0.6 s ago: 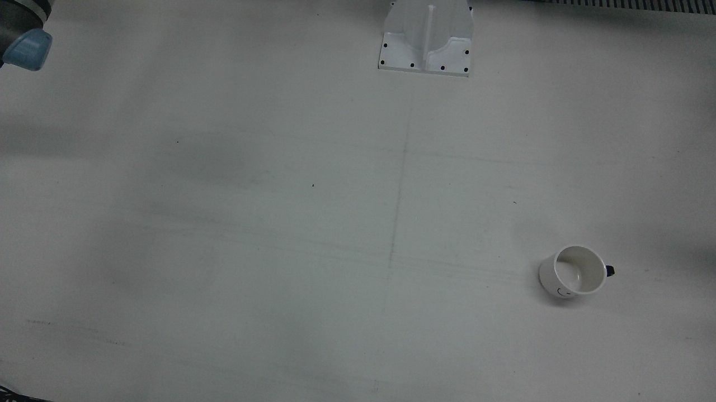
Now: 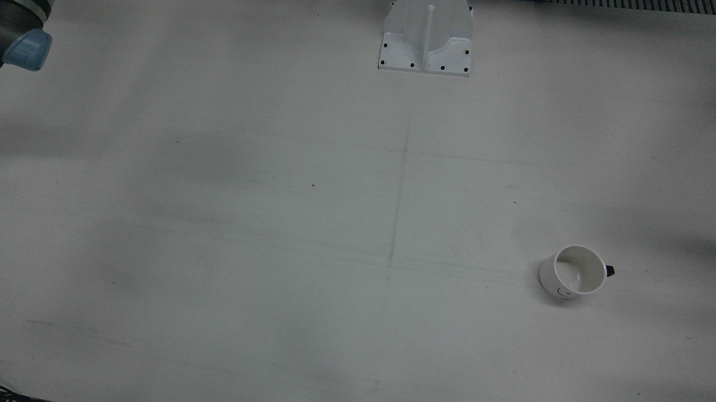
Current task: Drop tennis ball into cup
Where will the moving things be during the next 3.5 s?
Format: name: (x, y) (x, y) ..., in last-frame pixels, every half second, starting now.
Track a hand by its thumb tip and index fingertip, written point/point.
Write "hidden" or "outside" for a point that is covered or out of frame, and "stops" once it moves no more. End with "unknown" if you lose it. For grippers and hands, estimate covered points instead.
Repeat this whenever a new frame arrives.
yellow tennis ball: hidden hidden (656, 258) (648, 252) (621, 258) (590, 269) (572, 275) (572, 277)
white and black robot hand: outside outside (627, 242)/(620, 266) (620, 237)/(600, 268) (618, 232)/(602, 293) (618, 226)/(610, 325) (618, 223)/(614, 342) outside

